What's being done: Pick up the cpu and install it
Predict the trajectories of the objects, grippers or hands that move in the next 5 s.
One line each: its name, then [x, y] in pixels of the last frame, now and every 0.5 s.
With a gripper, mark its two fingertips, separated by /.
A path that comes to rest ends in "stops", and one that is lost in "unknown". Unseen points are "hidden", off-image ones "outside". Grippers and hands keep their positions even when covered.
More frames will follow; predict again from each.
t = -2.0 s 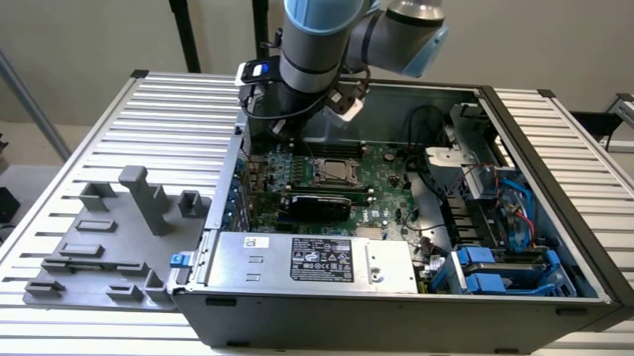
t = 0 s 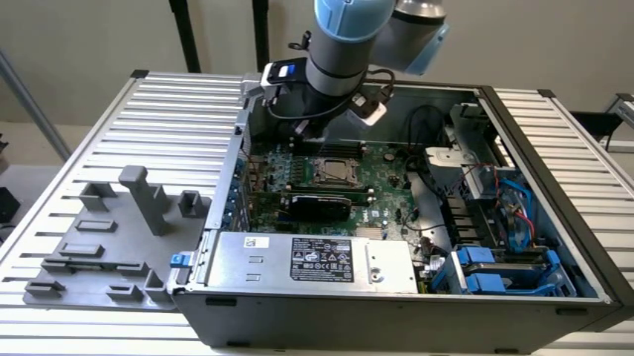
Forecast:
gripper: [317, 135]/[318, 135] [322, 138]/[323, 137] [321, 142]/[322, 141] [320, 145]/[320, 144] [320, 146]/[320, 146] [319, 147]/[320, 147] [319, 148]/[319, 147] stops

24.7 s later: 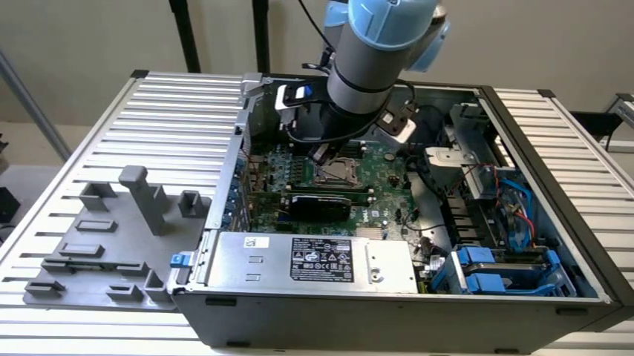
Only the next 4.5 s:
gripper: [327, 162]/[328, 161] [323, 165]/[323, 165] [318, 168]/[319, 167] [316, 170]/[316, 169] [315, 172]/[316, 171] [311, 175]/[312, 174] [310, 178]/[311, 177] stops

